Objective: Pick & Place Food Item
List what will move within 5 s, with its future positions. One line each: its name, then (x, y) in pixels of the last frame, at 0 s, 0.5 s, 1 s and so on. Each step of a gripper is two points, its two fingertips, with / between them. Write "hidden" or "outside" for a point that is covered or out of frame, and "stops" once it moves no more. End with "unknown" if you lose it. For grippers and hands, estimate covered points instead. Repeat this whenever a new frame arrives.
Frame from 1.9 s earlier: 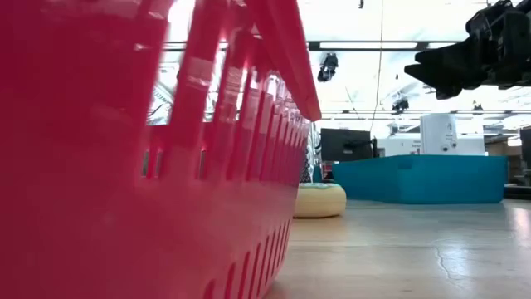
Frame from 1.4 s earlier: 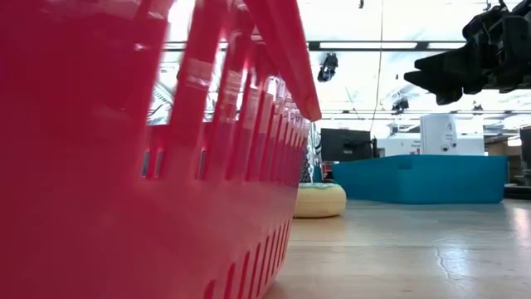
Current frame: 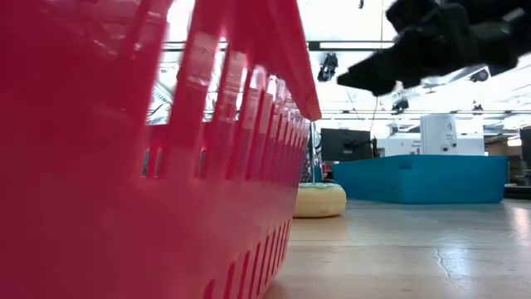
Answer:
toy donut with green icing: (310, 200) (310, 200) (310, 200) (308, 200) (302, 200) (305, 199) (309, 199) (301, 193) (269, 147) (282, 56) (344, 4)
robot's right gripper: (345, 73)/(333, 81) (306, 131)/(295, 134) (306, 146)/(298, 150) (312, 160)/(304, 165) (300, 192)/(294, 192) (296, 193)/(295, 192) (299, 195)/(299, 195) (297, 193)/(296, 193) (261, 145)/(261, 145) (275, 33)/(275, 33) outside

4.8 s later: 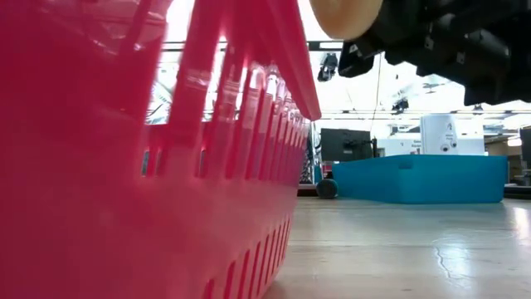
toy donut with green icing: (346, 5) (341, 2) (308, 0) (241, 41) (220, 59) (216, 66) hidden hidden hidden hidden hidden
robot's left gripper: (139, 71)/(128, 61) (139, 72)/(128, 61) (139, 72)/(128, 61) (139, 33)/(122, 12) (171, 25)/outside (233, 36)/(231, 14) (240, 56)/(243, 38) (246, 56)/(251, 39) (255, 58)/(260, 42) (256, 53)/(256, 51) (256, 50)/(256, 50)
robot's right gripper: outside outside outside (231, 36)/(232, 36) (246, 61)/(246, 60) (268, 70)/(269, 69) (275, 64)/(275, 64) (269, 55)/(269, 55) (266, 54)/(267, 54) (264, 54)/(265, 54) (264, 41)/(268, 38)

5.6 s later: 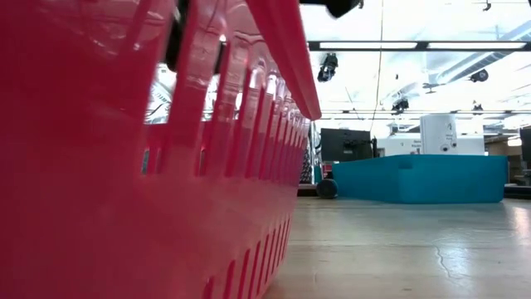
toy donut with green icing: hidden hidden hidden hidden hidden (158, 18) (165, 66) (165, 116) (142, 174) (137, 186) (137, 186)
robot's left gripper: (250, 49)/(250, 48) (212, 12)/(211, 10) outside outside outside outside (120, 61)/outside (128, 64)/outside (132, 66)/outside outside outside
robot's right gripper: outside outside outside outside outside outside outside outside outside outside/(405, 2) outside/(376, 2)

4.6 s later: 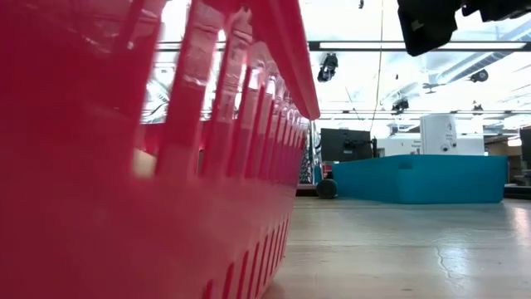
robot's left gripper: outside outside (179, 10)/outside (179, 18)/(159, 0) stops
robot's right gripper: outside outside/(371, 6) (344, 55)/(336, 66) (335, 71)/(327, 79) (392, 121)/(361, 126) (507, 64)/(440, 92) outside outside outside outside outside

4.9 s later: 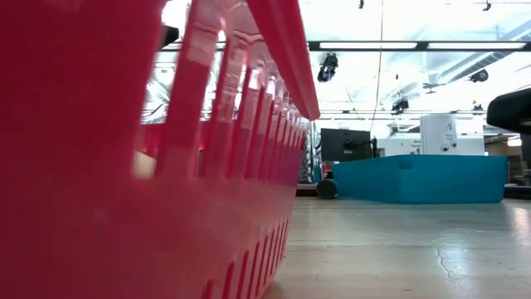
glue bottle with red tip: hidden (529, 188) (466, 135) (403, 129) (402, 116) (434, 138) (460, 146) (441, 149) (439, 151) (451, 161) (451, 161)
robot's right gripper: outside outside (466, 149)/(450, 144) (380, 144)/(379, 138) (386, 123)/(387, 118) (431, 150)/(429, 147) (468, 159)/(461, 158) (447, 162)/(440, 162) (445, 161)/(431, 162) (439, 160)/(424, 160) (312, 96)/(307, 101)

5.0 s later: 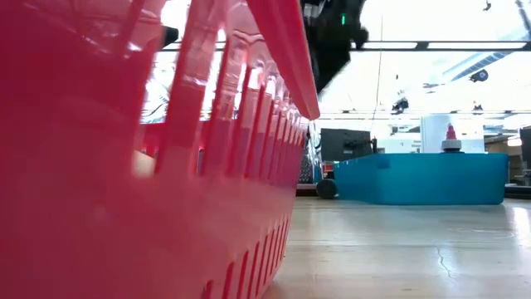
robot's left gripper: (179, 17)/outside (177, 17)/outside (177, 21)/(154, 1) (179, 9)/outside (205, 42)/(189, 27) (220, 81)/(209, 72) (233, 131)/(222, 128) (230, 142)/(223, 141) (225, 165)/(218, 167) (224, 175)/(217, 179) (228, 173)/(223, 177)
robot's right gripper: (312, 96)/(307, 101) (306, 6)/(298, 23) outside/(315, 4) outside (362, 16)/(340, 26) (368, 21)/(346, 31) (377, 21)/(355, 33) (381, 19)/(358, 30) (378, 14)/(356, 25) stops

